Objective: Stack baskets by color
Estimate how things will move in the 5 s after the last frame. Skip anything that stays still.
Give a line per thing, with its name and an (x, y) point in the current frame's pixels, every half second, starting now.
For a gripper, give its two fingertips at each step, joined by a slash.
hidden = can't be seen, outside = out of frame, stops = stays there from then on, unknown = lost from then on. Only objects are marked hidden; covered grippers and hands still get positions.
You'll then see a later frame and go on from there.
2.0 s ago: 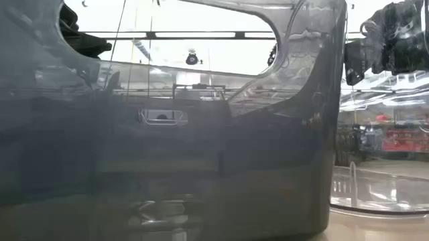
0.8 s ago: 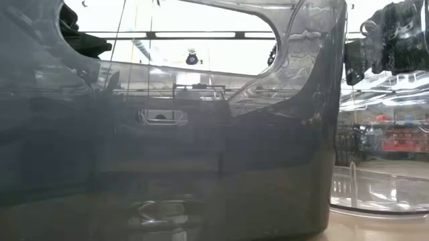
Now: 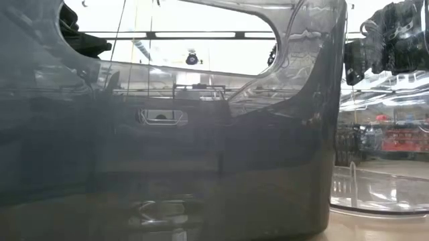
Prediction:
robot's right gripper: (329, 52)/(329, 52) (329, 52)/(329, 52) (329, 52)/(329, 52) (329, 52)/(329, 52) (329, 44)/(329, 45) (326, 54)/(326, 55) (324, 77)/(324, 78) (324, 91)/(324, 91) (338, 107)/(336, 109) (345, 107)/(337, 111) (367, 123)/(351, 122)

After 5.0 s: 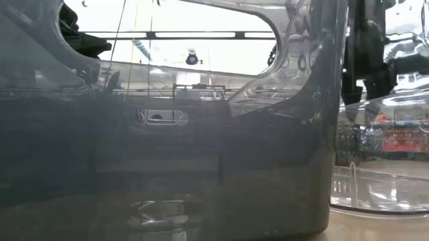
black slotted basket: (325, 146) (325, 146) (325, 146) (325, 146) (339, 137) (340, 132) (342, 128) (345, 133) (355, 139) (372, 143) (379, 145)
robot's right gripper: (367, 123)/(351, 122) (374, 135)/(355, 132) (367, 148)/(348, 145) (366, 147)/(364, 147) (360, 108)/(358, 108) (370, 92)/(369, 92) (378, 100)/(377, 100) (378, 119)/(377, 119) (385, 129)/(384, 129) (394, 132)/(392, 132) (395, 118)/(383, 118)

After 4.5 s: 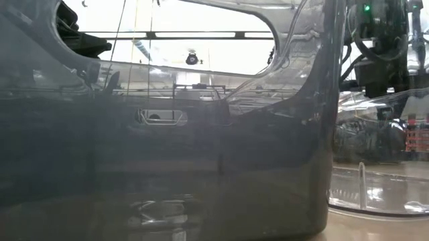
black slotted basket: hidden hidden hidden hidden hidden hidden hidden hidden hidden (342, 107) (362, 110)
black slotted basket: (372, 143) (379, 145) (386, 146) stops
robot's right gripper: (394, 132)/(392, 132) (395, 118)/(383, 118) (369, 106)/(357, 105) (336, 114)/(329, 113) (320, 115)/(313, 112) (324, 134)/(314, 129) (331, 149)/(321, 144) (332, 144)/(331, 144) (342, 119)/(341, 118) (352, 105)/(351, 105) (385, 99)/(384, 99)

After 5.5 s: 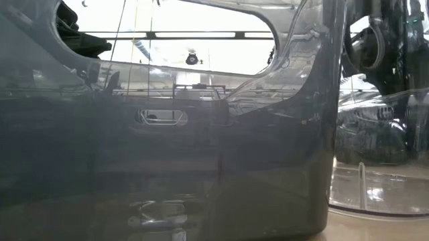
clear plastic basket: (366, 118) (366, 118) (366, 118) (366, 118) (366, 118) (366, 118) (366, 118) (364, 116) (360, 111) (357, 106) (347, 100)
black slotted basket: (379, 131) (387, 139) stops
robot's right gripper: (406, 117)/(400, 117) (385, 97)/(374, 97) (364, 69)/(353, 77) (329, 16)/(317, 31) (283, 28)/(273, 38) (241, 83)/(231, 84) (250, 99)/(239, 99) (266, 115)/(257, 114) (266, 116)/(265, 116) (269, 94)/(268, 94) (272, 61)/(272, 61)

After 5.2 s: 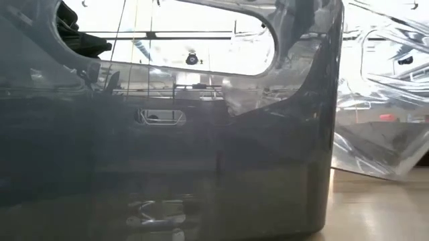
clear plastic basket: (342, 97) (335, 99) (328, 72) (301, 41) (275, 40) (277, 73) (289, 109) (293, 118) (296, 120) stops
robot's right gripper: (274, 56)/(274, 56) (277, 57)/(277, 57) (279, 42)/(279, 42) (275, 17)/(275, 17) (262, 12)/(262, 12) (256, 54)/(256, 54) (262, 80)/(262, 80) (261, 98)/(260, 98) (264, 100)/(262, 101) (223, 77)/(222, 80) (190, 76)/(189, 78)

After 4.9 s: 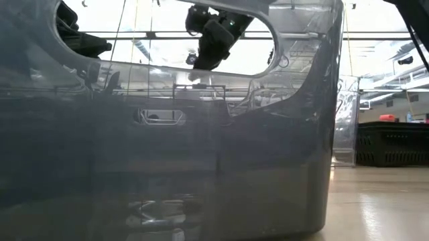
clear plastic basket: (171, 157) (171, 157) (171, 157) (172, 154) (177, 134) (194, 104) (231, 90) (269, 76) (293, 70) (297, 77) (298, 78)
robot's right gripper: (192, 77)/(192, 78) (168, 83)/(169, 85) (160, 112)/(161, 111) (175, 122)/(175, 122) (179, 102)/(179, 102) (190, 57)/(189, 57) (242, 9)/(242, 9) (306, 9)/(306, 10) (320, 33)/(319, 33) (323, 44)/(323, 44) (324, 43)/(323, 44)

